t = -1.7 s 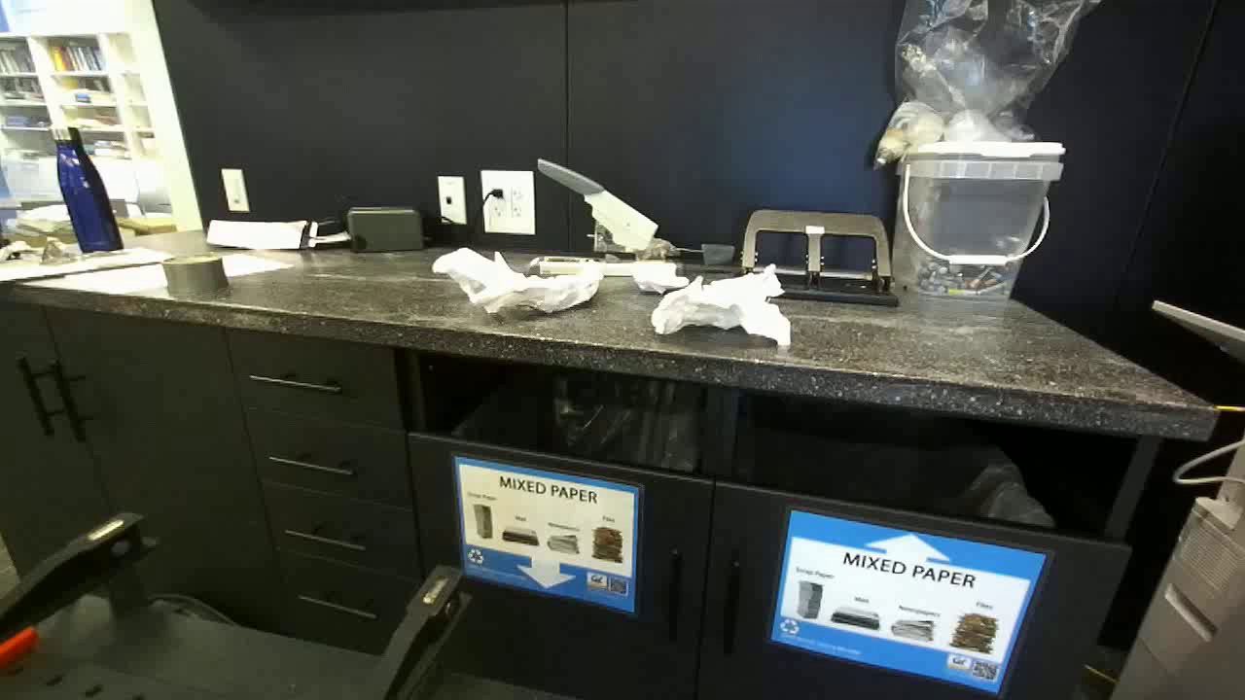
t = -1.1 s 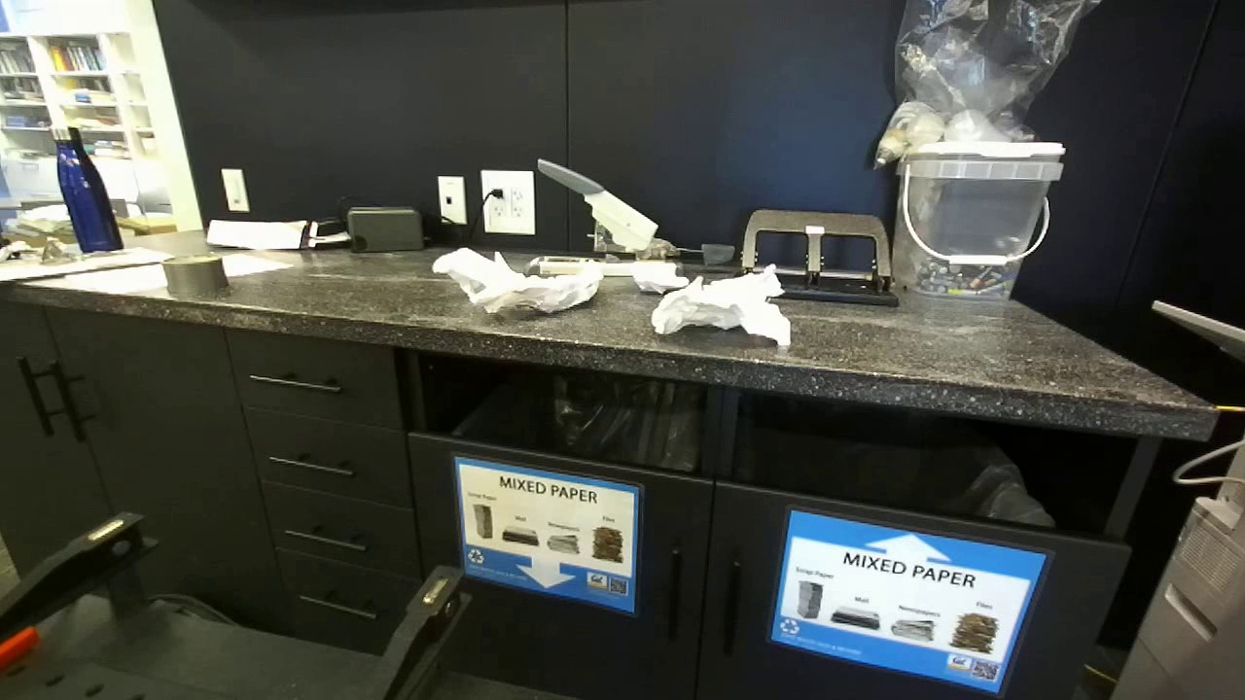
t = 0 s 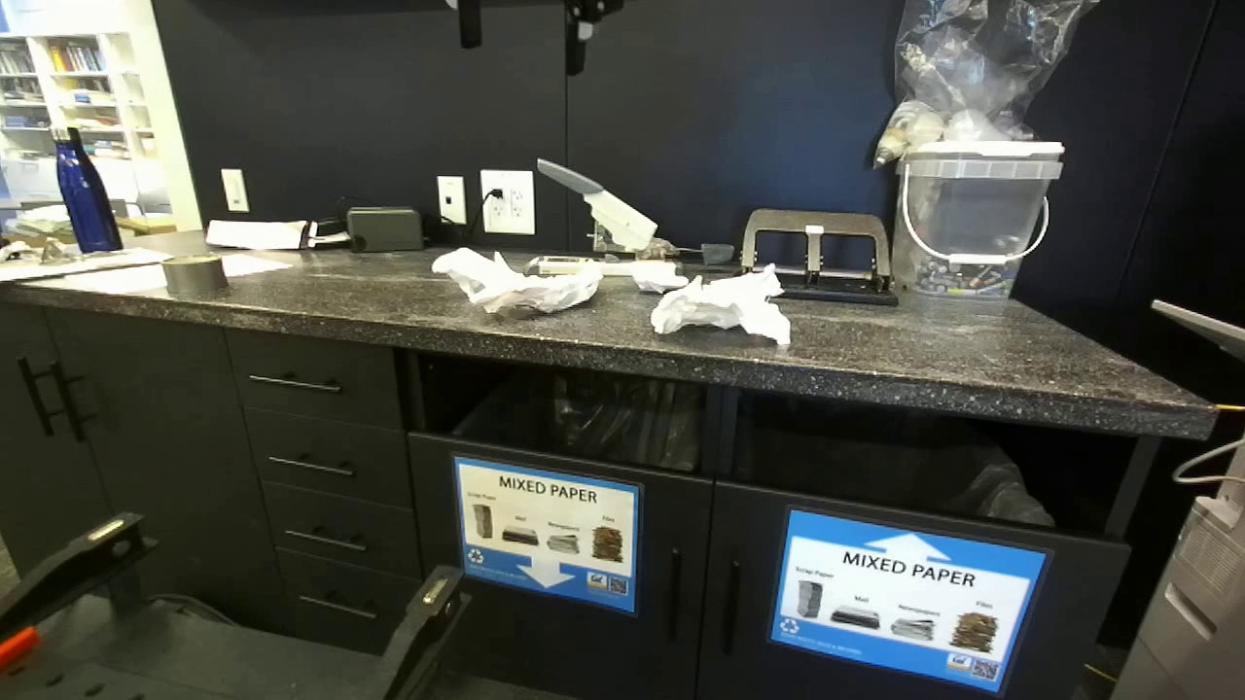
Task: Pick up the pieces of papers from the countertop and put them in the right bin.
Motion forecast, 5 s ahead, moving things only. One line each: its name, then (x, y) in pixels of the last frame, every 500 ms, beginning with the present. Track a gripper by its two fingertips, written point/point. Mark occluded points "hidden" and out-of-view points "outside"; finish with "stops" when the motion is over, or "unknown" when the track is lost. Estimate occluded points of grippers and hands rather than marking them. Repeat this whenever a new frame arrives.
large crumpled white paper: (720, 311) (720, 311) (720, 311) (720, 311) (720, 311) (720, 311) (727, 319) (736, 331) (747, 336) (784, 354) (821, 371)
gripper: (575, 72)/(479, 50) (650, 168)/(578, 149) (700, 240)/(636, 228) (711, 257)/(650, 249) (727, 279)/(666, 272) (731, 303)/(671, 295) (732, 323)/(672, 314) (725, 340)/(687, 335) (722, 346)/(715, 346) (757, 359)/(749, 358) (819, 378)/(808, 377)

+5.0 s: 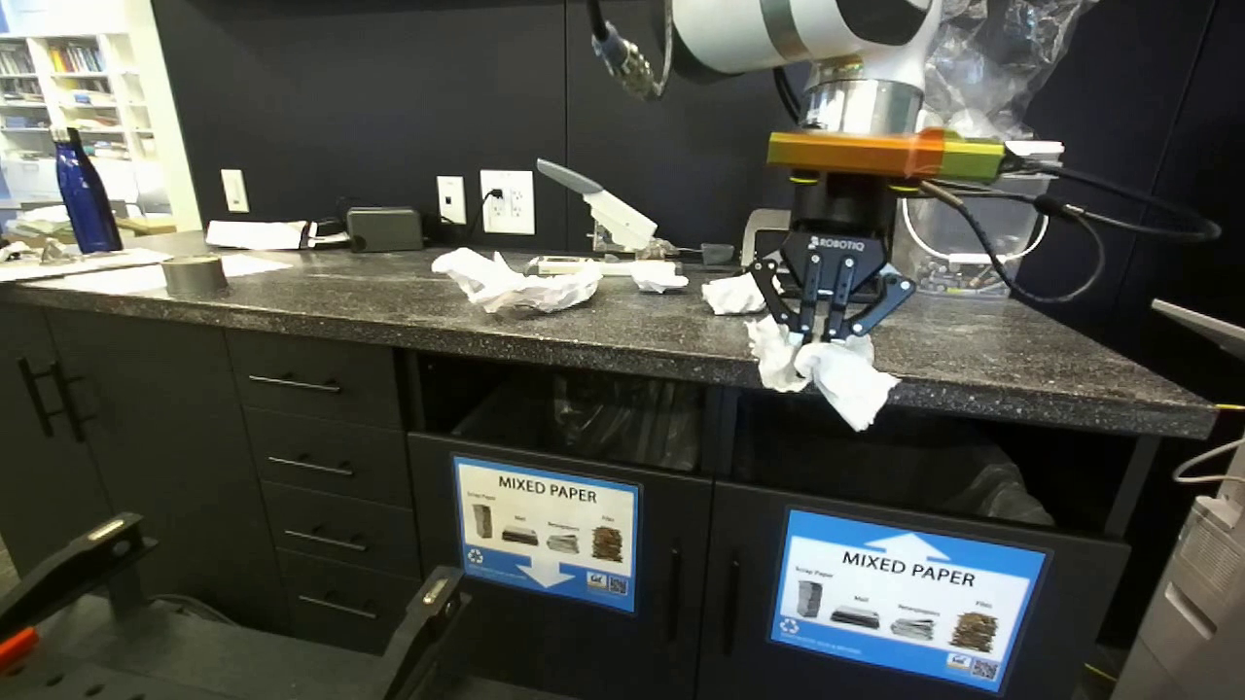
large crumpled white paper: (821, 371) (852, 413) (884, 454) (905, 487) (902, 494) (864, 468) (875, 458) (875, 438) (841, 444) (832, 445) hidden
gripper: (819, 378)/(808, 377) (907, 437)/(894, 436) (938, 503)/(926, 504) (915, 495)/(905, 497) (915, 531)/(906, 533) (865, 485)/(858, 487) (874, 473)/(865, 474) (877, 463)/(868, 463) (839, 456)/(831, 456) (834, 456)/(818, 455) (875, 453)/(821, 453)

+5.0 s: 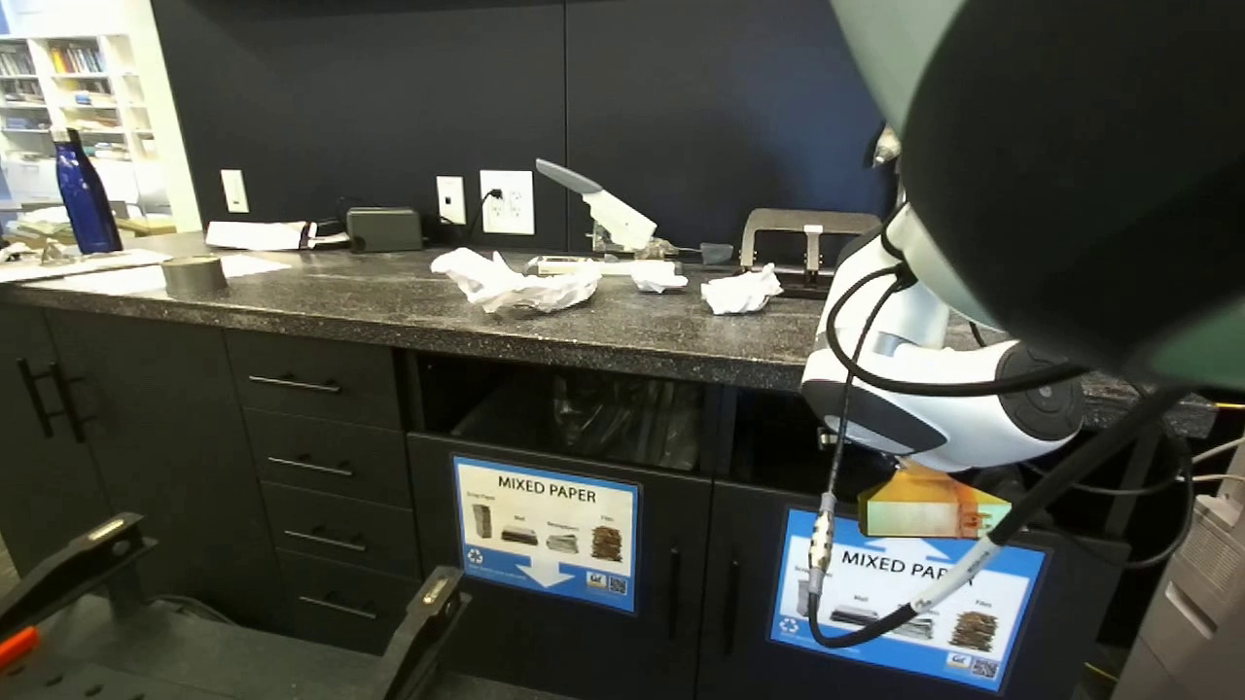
gripper: (875, 453)/(821, 453) (924, 459)/(849, 467) (933, 488)/(844, 497) (881, 453)/(787, 453) (822, 259)/(736, 248) (780, 156)/(706, 141) (802, 220)/(736, 209) (801, 258)/(739, 247) (777, 269)/(719, 256) (779, 285)/(722, 272) (784, 300)/(728, 289)

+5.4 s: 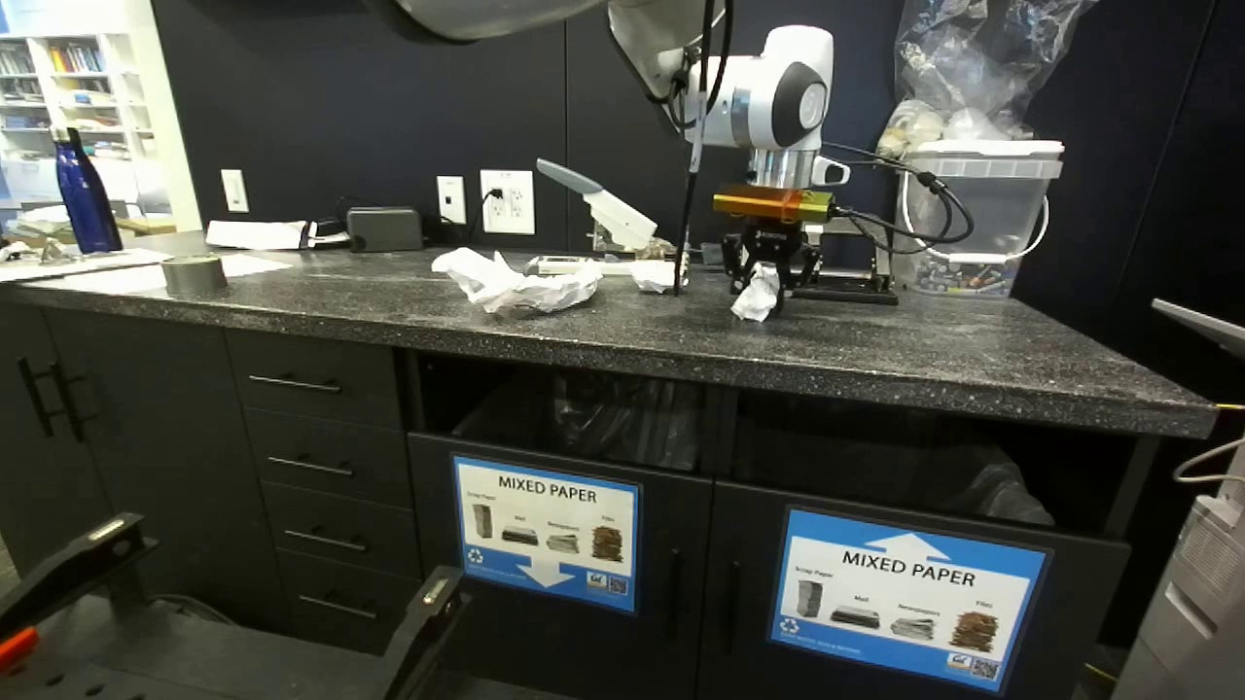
medium crumpled white paper: (757, 294) (768, 303) (809, 290) (865, 290) (910, 341) (925, 453) (916, 516) (905, 492) (897, 472) (897, 462) (887, 446)
gripper: (781, 311)/(749, 306) (785, 321)/(776, 320) (822, 307)/(811, 306) (897, 301)/(885, 300) (940, 348)/(927, 346) (973, 526)/(958, 524) (932, 541)/(919, 541) (923, 492)/(912, 491) (891, 494)/(881, 493) (896, 468)/(886, 467) (894, 450)/(884, 449)

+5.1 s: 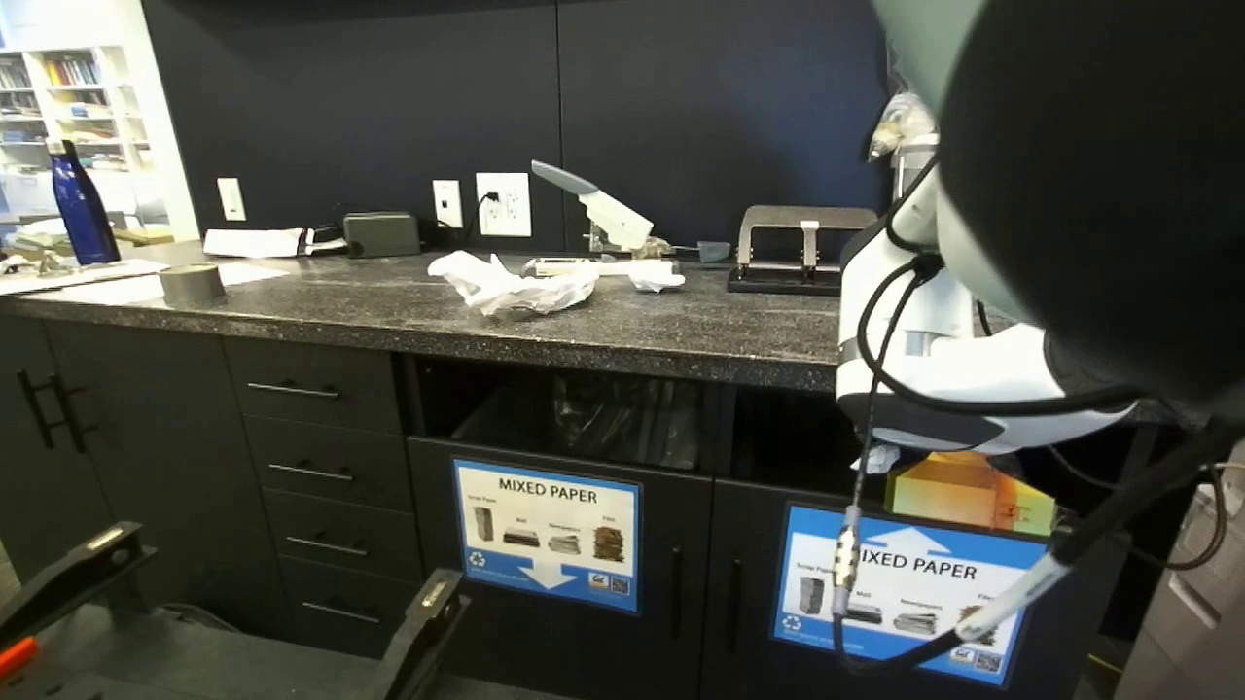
medium crumpled white paper: (885, 443) (873, 464) (870, 475) (865, 478) (852, 476) hidden hidden hidden hidden hidden hidden
gripper: (889, 450)/(879, 448) (880, 476)/(870, 475) (877, 474)/(867, 473) (883, 480)/(868, 478) (891, 459)/(836, 450) (890, 484)/(820, 478) (900, 470)/(828, 474) (907, 522)/(822, 529) (810, 556)/(716, 570) (743, 540)/(651, 567) (752, 423)/(670, 440)

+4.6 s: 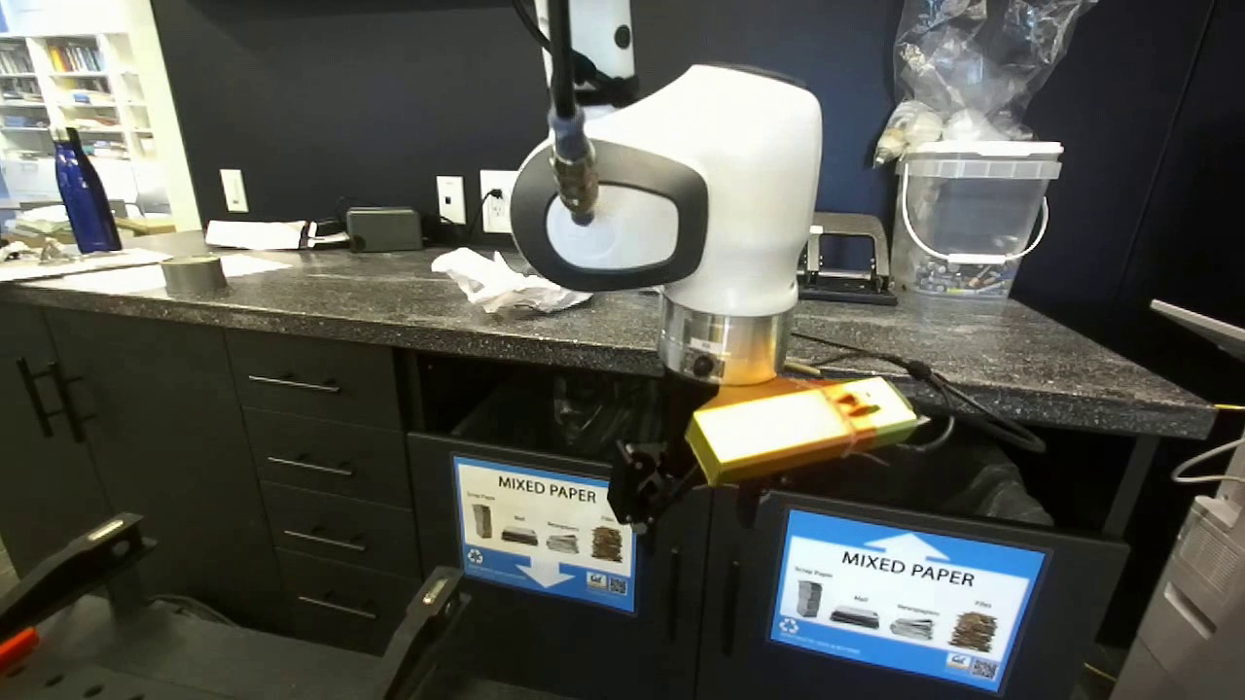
gripper: (740, 524)/(651, 551) (753, 389)/(674, 404) (718, 212)/(645, 213) (684, 150)/(619, 147) (707, 191)/(650, 189) (702, 226)/(652, 223) (686, 247)/(638, 240) (674, 262)/(628, 253) (678, 270)/(632, 262) (682, 282)/(636, 275) (679, 288)/(640, 282)

